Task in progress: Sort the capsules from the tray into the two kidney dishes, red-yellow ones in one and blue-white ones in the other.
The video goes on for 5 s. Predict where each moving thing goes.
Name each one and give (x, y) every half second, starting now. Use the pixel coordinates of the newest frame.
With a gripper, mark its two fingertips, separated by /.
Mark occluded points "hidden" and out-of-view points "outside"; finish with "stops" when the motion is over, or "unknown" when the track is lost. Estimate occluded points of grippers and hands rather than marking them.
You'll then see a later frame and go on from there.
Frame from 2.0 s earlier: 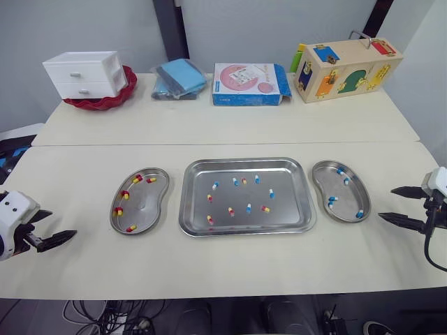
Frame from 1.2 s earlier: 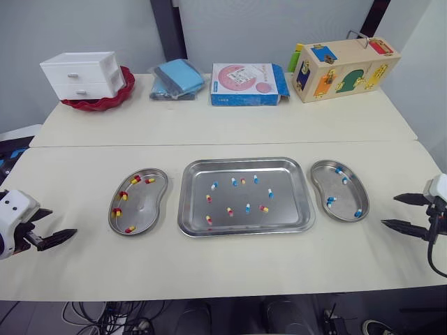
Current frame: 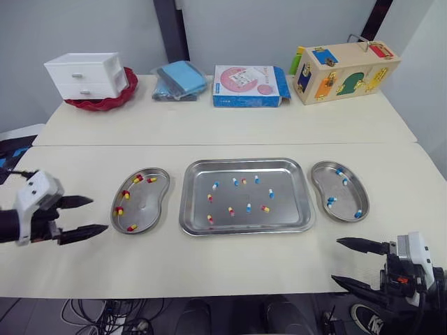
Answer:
red-yellow capsule: (210, 219) (213, 218) (213, 218) (213, 218) (213, 218) (213, 219) (200, 213) (170, 201) (148, 197) (155, 204) (156, 207)
left gripper: (94, 200)/(109, 226) (186, 177)/(185, 210) (211, 194)/(202, 212) (213, 202)/(205, 217) (215, 209)/(208, 222) (216, 217)/(211, 225) (202, 212)/(199, 216) (172, 199)/(171, 204) (149, 195)/(149, 200) (145, 186)/(150, 209) (118, 181)/(129, 205)
right gripper: (336, 240)/(331, 276) (316, 239)/(307, 278) (314, 244)/(302, 281) (314, 245)/(302, 280) (315, 245)/(302, 280) (316, 245)/(302, 279) (311, 244)/(299, 282) (303, 243)/(296, 284) (298, 238)/(293, 279) (299, 237)/(293, 278) (316, 235)/(309, 272)

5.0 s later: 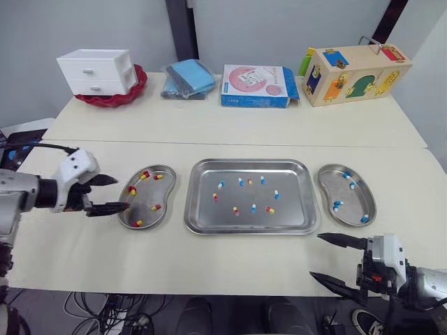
red-yellow capsule: (215, 197) (217, 197) (216, 197) (216, 197) (215, 197) (215, 197) (216, 197) (216, 197) (208, 197) (187, 196) (166, 196)
left gripper: (118, 181)/(129, 205) (57, 188)/(79, 208) (55, 184)/(77, 204) (106, 176)/(120, 200) (174, 172)/(184, 199) (205, 181)/(215, 205) (210, 186)/(219, 204) (214, 190)/(221, 203) (208, 192)/(213, 201) (187, 192)/(191, 200) (166, 191)/(170, 198)
right gripper: (316, 235)/(309, 272) (326, 242)/(320, 278) (327, 244)/(320, 279) (321, 244)/(313, 280) (316, 243)/(306, 278) (313, 241)/(301, 276) (310, 240)/(297, 274) (308, 240)/(295, 273) (307, 240)/(294, 274) (305, 243)/(294, 280) (302, 245)/(294, 285)

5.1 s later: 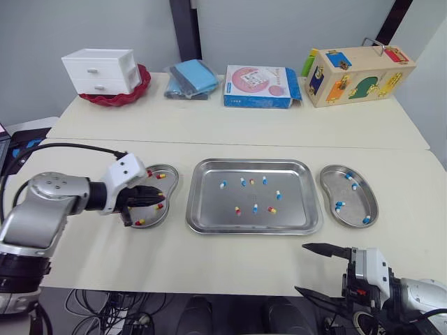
red-yellow capsule: (162, 195) (149, 194) (144, 186) (147, 206) (150, 217) (149, 218) (149, 218) (149, 218) (149, 218) (147, 219) (146, 219)
left gripper: (162, 191)/(166, 198) (149, 188)/(154, 197) (144, 181)/(159, 206) (137, 187)/(149, 207) (109, 198)/(121, 216) (64, 218)/(81, 241) (65, 232)/(85, 257) (112, 235)/(132, 265) (158, 238)/(179, 274) (153, 234)/(180, 261) (149, 232)/(179, 254)
right gripper: (302, 246)/(294, 286) (301, 242)/(294, 283) (302, 241)/(294, 281) (305, 241)/(298, 281) (326, 240)/(318, 276) (374, 231)/(364, 261) (385, 215)/(374, 241) (347, 195)/(336, 225) (308, 176)/(298, 208) (257, 178)/(244, 198) (224, 179)/(211, 192)

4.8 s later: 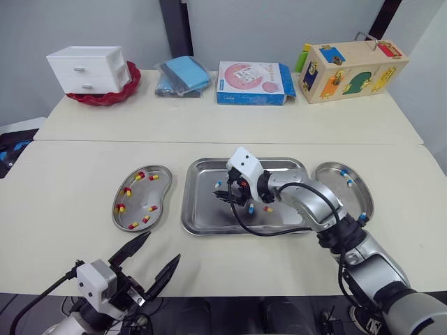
blue-white capsule: (218, 184) hidden hidden hidden hidden hidden (260, 179) (316, 186) (347, 192) stops
left gripper: (151, 231)/(180, 253) (147, 234)/(177, 256) (147, 233)/(176, 256) (145, 233)/(175, 255) (145, 233)/(175, 255) (145, 234)/(175, 255) (169, 240)/(189, 275) (178, 243)/(194, 283) (183, 243)/(196, 285) (174, 239)/(190, 278) (165, 238)/(184, 272)
right gripper: (226, 179)/(212, 193) (220, 179)/(209, 191) (219, 180)/(210, 191) (217, 182)/(211, 188) (215, 181)/(210, 186) (216, 182)/(210, 187) (259, 175)/(256, 182) (316, 183)/(311, 189) (357, 185)/(343, 196) (396, 195)/(379, 215) (407, 199)/(393, 222)

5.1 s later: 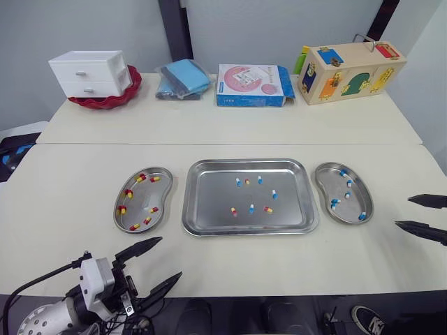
red-yellow capsule: (233, 211) (235, 211) (236, 211) (237, 210) (237, 210) (238, 210) (238, 210) (238, 210) (237, 211) (231, 208) (199, 195)
left gripper: (163, 237)/(182, 271) (160, 233)/(180, 266) (157, 229)/(178, 260) (160, 213)/(177, 247) (196, 189)/(198, 222) (227, 190)/(223, 221) (236, 195)/(230, 221) (239, 200)/(233, 220) (241, 206)/(237, 218) (233, 206)/(231, 211) (200, 194)/(199, 199)
right gripper: (407, 199)/(395, 223) (351, 194)/(342, 221) (295, 188)/(290, 220) (281, 212)/(274, 248) (303, 234)/(289, 269) (315, 241)/(295, 273) (315, 241)/(293, 271) (313, 240)/(291, 269) (312, 239)/(289, 267) (310, 240)/(289, 270) (299, 241)/(285, 280)

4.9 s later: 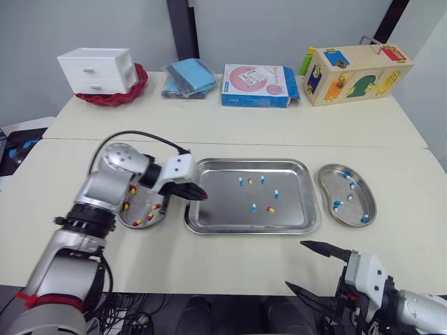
red-yellow capsule: (205, 195) (174, 194) (159, 196) (161, 203) (162, 203) (164, 203) (161, 203) (161, 203) hidden hidden (161, 203)
left gripper: (207, 194)/(205, 199) (175, 192)/(175, 197) (154, 185)/(158, 199) (127, 179)/(138, 203) (66, 182)/(84, 204) (94, 172)/(108, 197) (182, 170)/(183, 199) (224, 168)/(225, 196) (206, 186)/(212, 218) (182, 205)/(196, 240) (172, 214)/(193, 247)
right gripper: (300, 241)/(285, 281) (297, 238)/(285, 277) (296, 236)/(286, 275) (307, 239)/(296, 276) (326, 244)/(317, 280) (330, 243)/(318, 278) (325, 243)/(310, 276) (318, 237)/(298, 266) (306, 206)/(291, 237) (284, 177)/(275, 208) (262, 167)/(257, 195)

